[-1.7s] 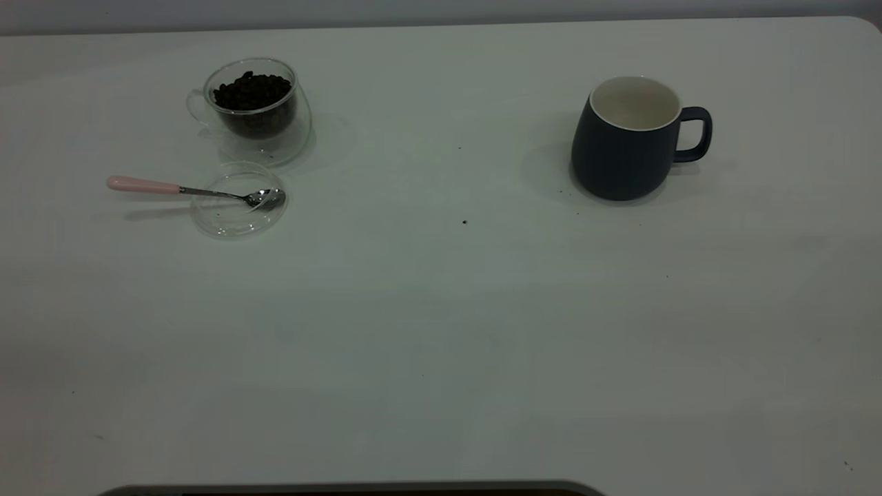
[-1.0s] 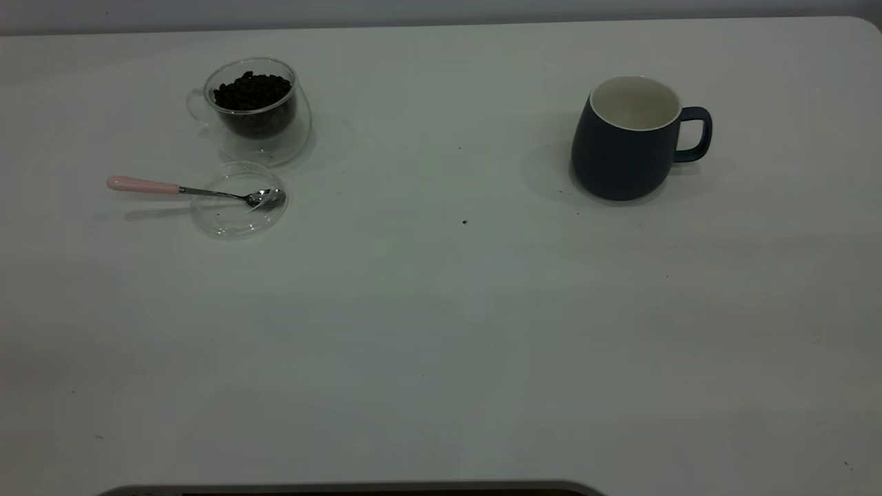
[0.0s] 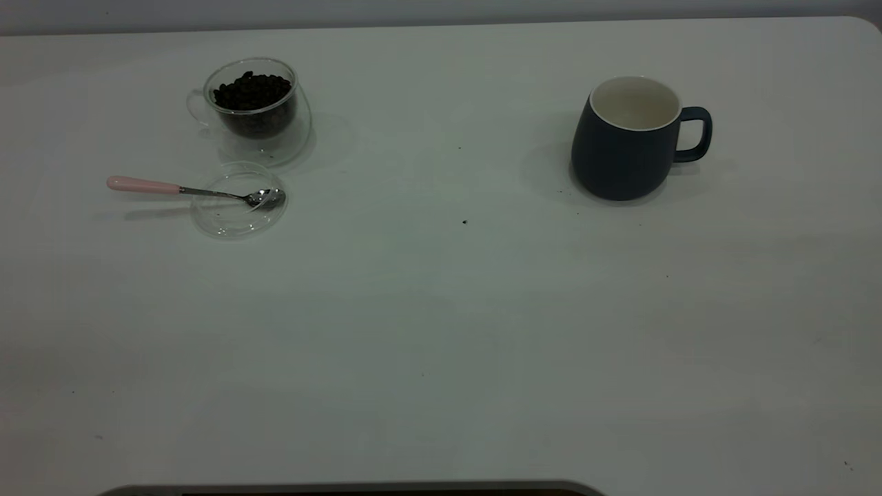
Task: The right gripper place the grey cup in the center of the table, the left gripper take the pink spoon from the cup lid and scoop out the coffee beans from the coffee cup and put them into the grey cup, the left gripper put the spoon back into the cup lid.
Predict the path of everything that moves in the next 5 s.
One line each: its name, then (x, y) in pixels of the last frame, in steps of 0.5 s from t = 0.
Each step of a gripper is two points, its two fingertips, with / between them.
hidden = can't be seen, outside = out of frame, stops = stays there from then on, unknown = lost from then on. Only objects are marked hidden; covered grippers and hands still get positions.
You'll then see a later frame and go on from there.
dark grey mug: (631, 138) (631, 138) (631, 138) (618, 140) (595, 144) (572, 148) (501, 155) (431, 158) stops
robot's right gripper: outside outside outside (809, 90)/(840, 52) (768, 138)/(766, 97) (665, 154)/(658, 114) (559, 184)/(551, 142) (493, 144)/(498, 104) (533, 115)/(546, 76) (584, 16)/(625, 2) outside

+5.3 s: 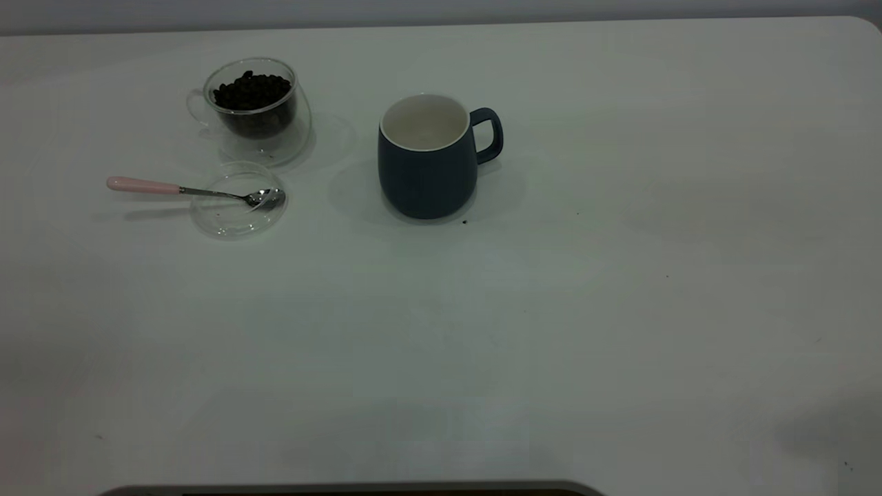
robot's left gripper: outside outside outside outside outside outside outside outside outside outside (8, 99)/(19, 86)

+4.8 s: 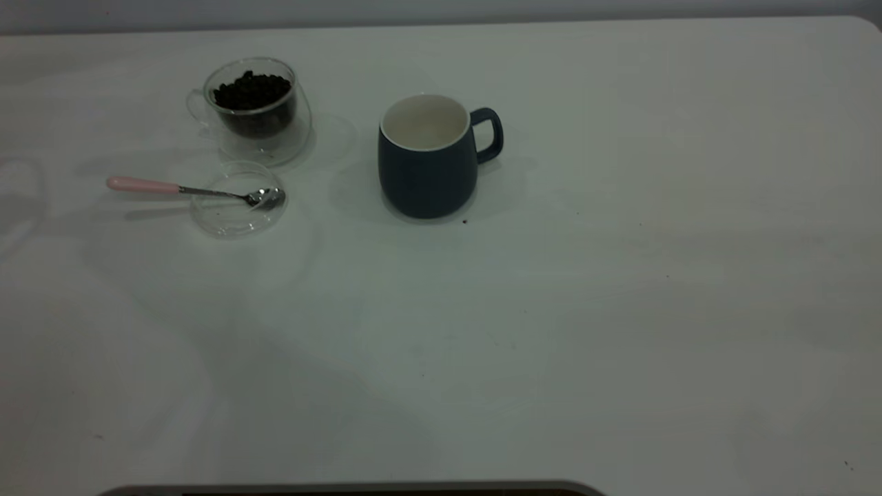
pink-handled spoon: (197, 192) (197, 192) (197, 192) (197, 192) (197, 192) (197, 192) (197, 192) (199, 188) (204, 177) (201, 165) (183, 124)
robot's left gripper: outside (27, 124)/(43, 108) (93, 176)/(118, 150) (144, 195)/(169, 174) (156, 193)/(179, 169) (161, 195)/(178, 175) (160, 200)/(178, 179) (160, 202)/(176, 184) (173, 181)/(177, 174) (168, 170)/(172, 164) (142, 152)/(145, 145)

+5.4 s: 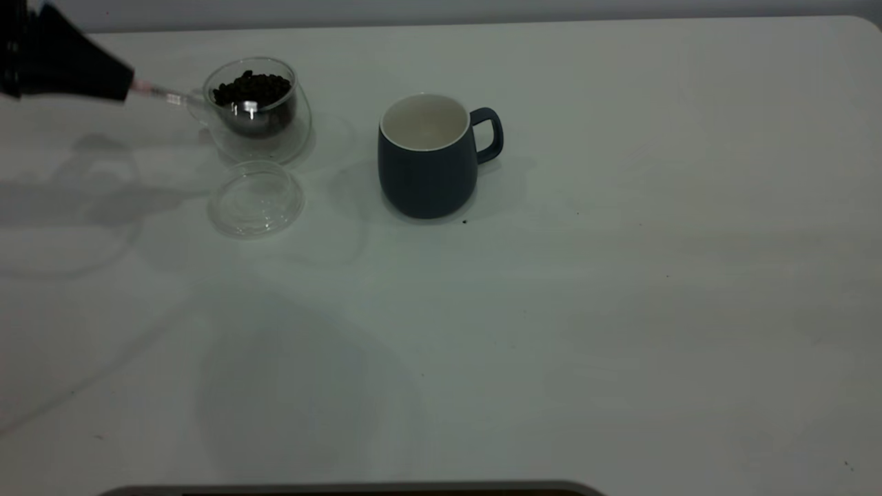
pink-handled spoon: (171, 95) (164, 34) (180, 42) (199, 60) (195, 77) (196, 89) (187, 88) (166, 75) (168, 81) (176, 91) (182, 89)
robot's left gripper: (132, 84)/(134, 78) (121, 18)/(124, 10) (158, 66)/(162, 59) (167, 56)/(170, 51) (161, 76)/(164, 72) (163, 95)/(167, 89) (165, 82)/(169, 75) (130, 77)/(133, 68) (127, 77)/(130, 68) (142, 99)/(144, 90) (152, 90)/(154, 81)

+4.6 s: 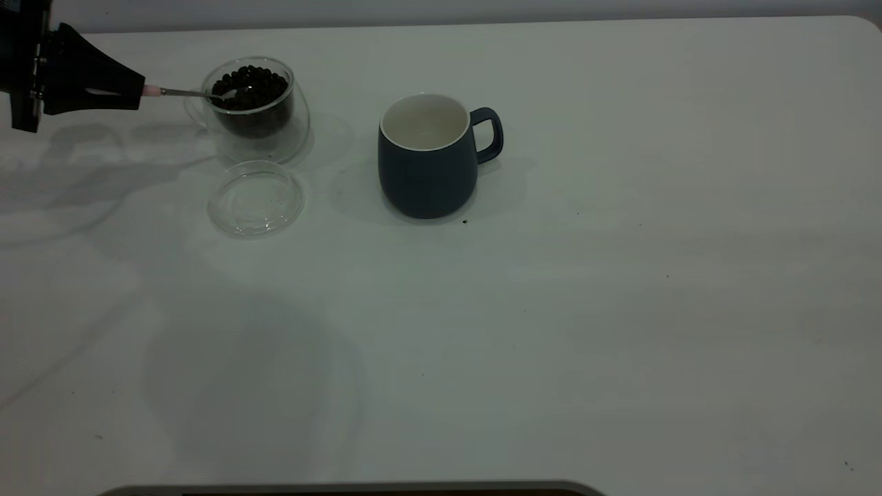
pink-handled spoon: (178, 92) (182, 88) (186, 84) (181, 78) (177, 72) (174, 68) (177, 63) (189, 47) (262, 52) (299, 70) (333, 89)
robot's left gripper: (143, 99)/(145, 90) (152, 90)/(154, 81) (148, 90)/(149, 80) (138, 76)/(139, 66) (138, 75)/(139, 65) (138, 75)/(139, 65) (132, 62)/(133, 52) (155, 51)/(156, 40) (234, 55)/(237, 45) (295, 61)/(298, 51) (323, 74)/(326, 65)

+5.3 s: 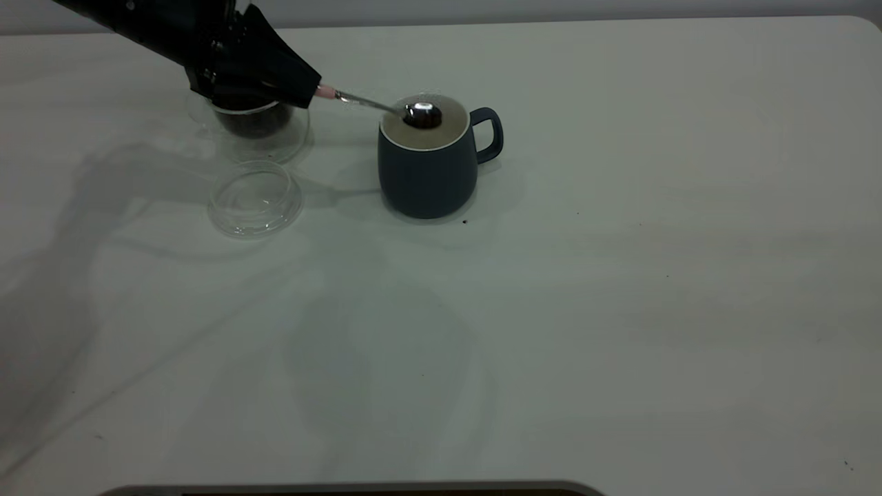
pink-handled spoon: (354, 101) (367, 105) (371, 89) (344, 2) (146, 18) (163, 81) (179, 143) (189, 175) (194, 181) (205, 175) (208, 171)
robot's left gripper: (323, 98)/(326, 92) (344, 101)/(346, 99) (343, 97)/(346, 98) outside (85, 25)/(89, 20) (126, 121)/(129, 115) (145, 155)/(148, 149) (152, 173)/(155, 167) (155, 178)/(158, 172) (172, 170)/(175, 164) (173, 168)/(176, 162)

